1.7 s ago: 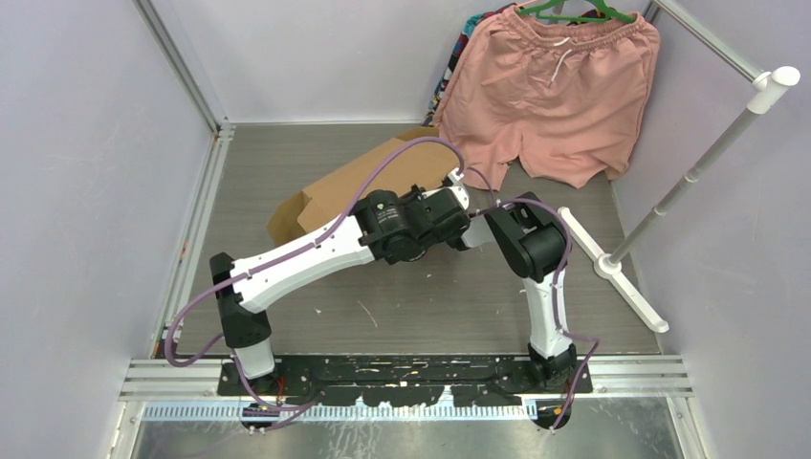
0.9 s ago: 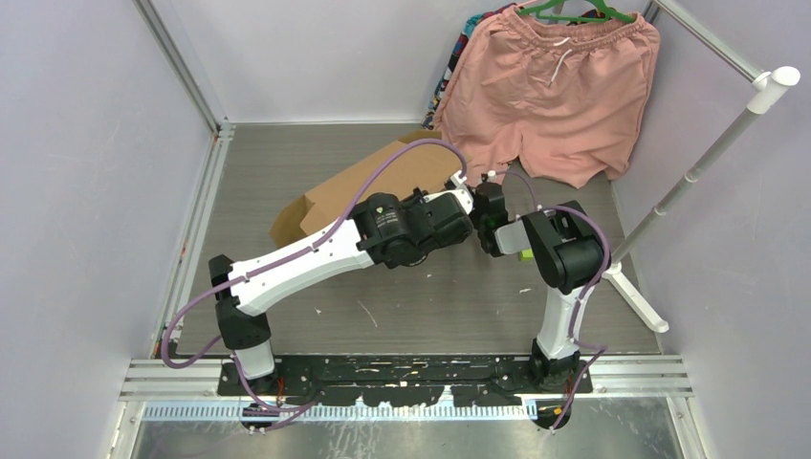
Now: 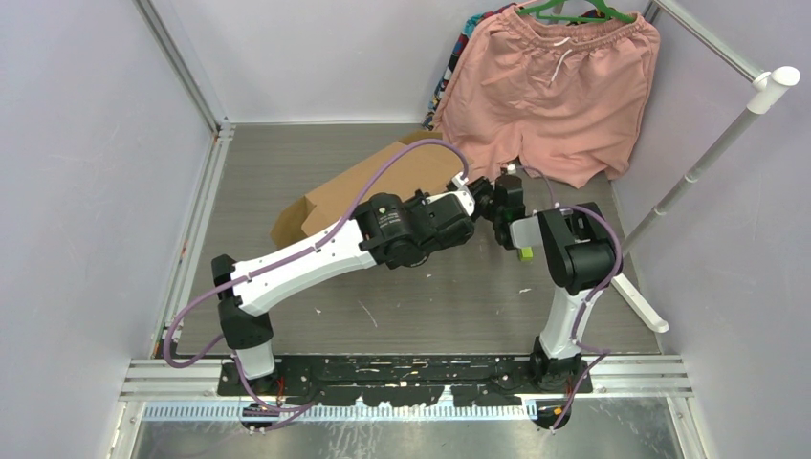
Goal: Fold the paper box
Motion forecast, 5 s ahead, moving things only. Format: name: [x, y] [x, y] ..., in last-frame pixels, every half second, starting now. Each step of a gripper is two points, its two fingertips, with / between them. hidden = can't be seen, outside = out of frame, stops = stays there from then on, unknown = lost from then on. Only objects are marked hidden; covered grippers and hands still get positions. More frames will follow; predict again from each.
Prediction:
robot's left gripper: [393, 217]/[393, 218] [394, 220]/[394, 221] [397, 223]/[397, 224] [397, 223]/[397, 224] [397, 224]/[398, 225] [398, 225]/[399, 226] [399, 226]/[400, 227] [400, 227]/[400, 228] [402, 230]/[403, 231] stops
robot's right gripper: [443, 194]/[445, 199] [469, 146]/[470, 151] [462, 147]/[463, 152] [444, 142]/[445, 148] [432, 157]/[433, 163] [427, 163]/[428, 168] [423, 165]/[424, 170] [422, 168]/[423, 173] [431, 141]/[431, 147] [431, 144]/[432, 149] [417, 141]/[418, 147]

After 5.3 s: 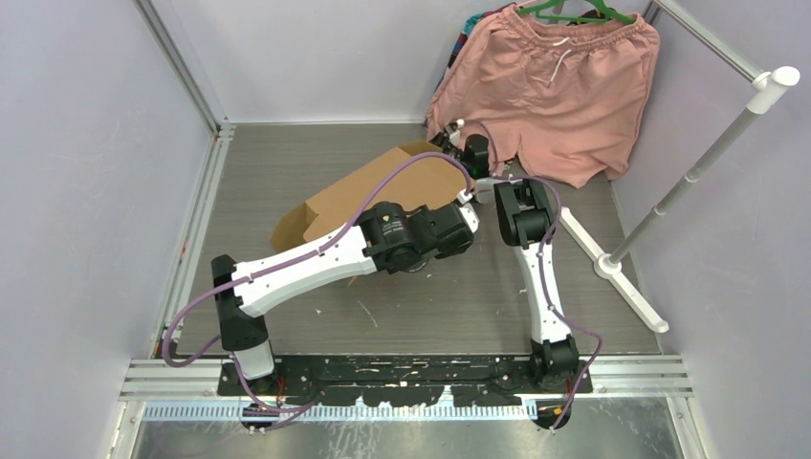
brown cardboard box: [373, 202] [373, 204] [376, 208] [383, 214] [390, 220] [391, 220] [392, 222] [392, 222] stops
robot's left gripper: [401, 237]/[401, 238] [400, 238]/[401, 239] [403, 238]/[404, 239] [412, 243]/[413, 244] [419, 251]/[420, 253] [420, 253]/[421, 254] [420, 253]/[421, 254] [421, 252]/[421, 253] [421, 253]/[422, 255] [423, 257]/[424, 259] [425, 261]/[426, 263]
robot's right gripper: [403, 155]/[404, 160] [408, 174]/[408, 180] [416, 168]/[416, 173] [427, 177]/[427, 183] [441, 177]/[441, 183] [445, 180]/[445, 186] [447, 183]/[446, 189] [445, 188]/[446, 194] [443, 192]/[443, 198] [433, 198]/[435, 203] [427, 203]/[432, 206]

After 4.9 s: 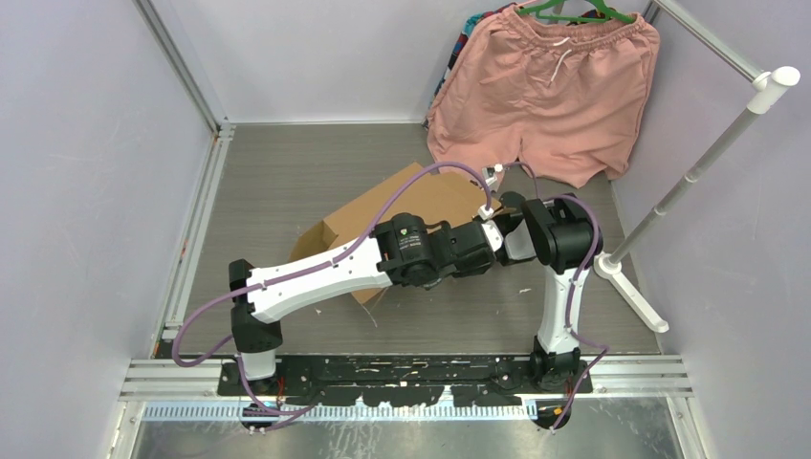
brown cardboard box: [392, 228] [391, 229] [390, 229] [386, 228] [375, 225] [359, 220] [342, 211] [327, 208] [320, 208] [322, 210] [331, 219]
robot's left gripper: [424, 261]/[425, 262] [418, 257]/[420, 259] [420, 259]/[421, 261] [417, 254]/[419, 256] [409, 247]/[412, 249] [398, 229]/[400, 230] [378, 207]/[380, 206] [358, 194]/[358, 192] [348, 170]/[347, 167] [345, 166]/[343, 162] [345, 171]/[336, 153]
robot's right gripper: [428, 202]/[432, 206] [421, 206]/[426, 208] [420, 204]/[426, 205] [420, 200]/[427, 199] [412, 190]/[419, 188] [399, 189]/[406, 186] [380, 185]/[388, 181] [365, 186]/[374, 181] [362, 183]/[367, 180] [368, 186]/[372, 184] [395, 214]/[399, 212]

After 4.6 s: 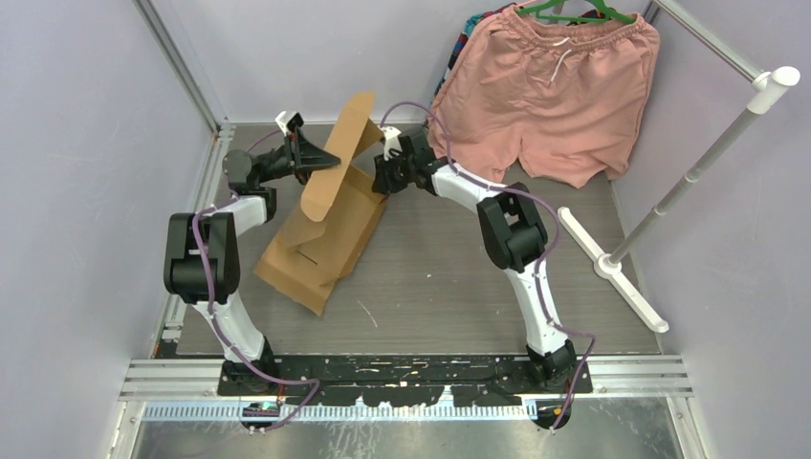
brown cardboard box: [323, 210] [333, 222] [344, 233] [348, 231] [352, 226] [354, 224] [355, 227] [355, 221] [357, 209] stops
robot's left gripper: [345, 167]/[342, 160] [343, 173]/[336, 154] [335, 179]/[340, 163] [335, 192]/[341, 175] [335, 193]/[342, 177] [329, 185]/[340, 172] [332, 183]/[351, 184] [362, 218]/[386, 221] [348, 189]/[375, 189] [301, 173]/[330, 167] [257, 170]/[286, 156]
robot's right gripper: [373, 190]/[378, 188] [402, 223]/[406, 221] [415, 238]/[421, 237] [416, 245]/[429, 243] [422, 239]/[427, 239] [424, 241]/[429, 240] [428, 243]/[433, 242] [429, 243]/[434, 242] [433, 245]/[437, 244] stops

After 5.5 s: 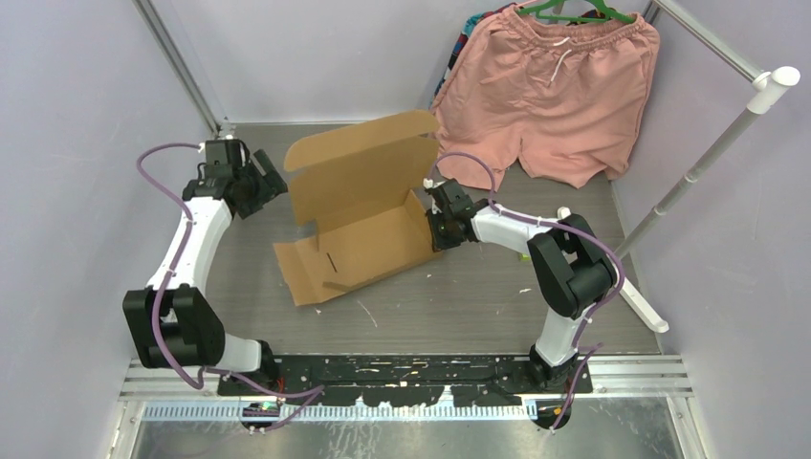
brown cardboard box: [362, 207] [363, 216] [364, 227] [365, 237] [367, 235] [366, 233] [365, 232] [368, 234] [374, 240] stops
robot's left gripper: [262, 205]/[287, 187] [300, 211]/[321, 197] [341, 221]/[361, 212] [347, 216]/[367, 208] [353, 214]/[373, 207] [354, 212]/[373, 206] [355, 212]/[374, 206] [359, 211]/[378, 206] [360, 216]/[379, 210] [362, 217]/[381, 211] [356, 215]/[375, 208]
robot's right gripper: [436, 247]/[439, 246] [435, 248]/[439, 247] [433, 248]/[440, 245] [428, 243]/[440, 237] [421, 240]/[437, 231] [420, 229]/[429, 224] [426, 225]/[433, 221] [431, 229]/[438, 226] [428, 229]/[443, 223] [422, 223]/[436, 217] [425, 218]/[436, 213]

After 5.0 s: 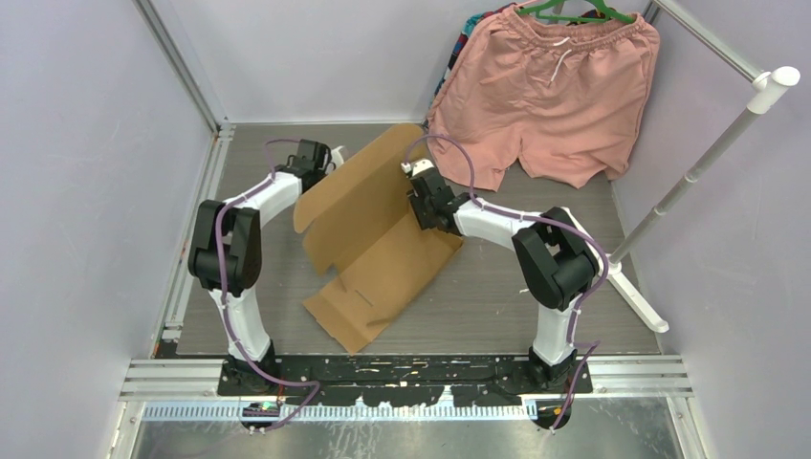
brown cardboard box: [375, 236] [376, 225] [382, 220] stops
robot's left gripper: [357, 215]/[375, 208] [328, 206]/[349, 195] [309, 217]/[332, 203] [287, 228]/[313, 209] [281, 246]/[306, 223] [281, 261]/[305, 237] [288, 265]/[307, 245] [296, 267]/[301, 261] [295, 293]/[298, 289] [297, 300]/[299, 297] [304, 285]/[307, 282]
robot's right gripper: [425, 217]/[436, 212] [434, 218]/[439, 216] [445, 223]/[453, 221] [449, 217]/[463, 215] [440, 206]/[476, 205] [442, 216]/[472, 213] [444, 228]/[466, 224] [445, 230]/[460, 227] stops

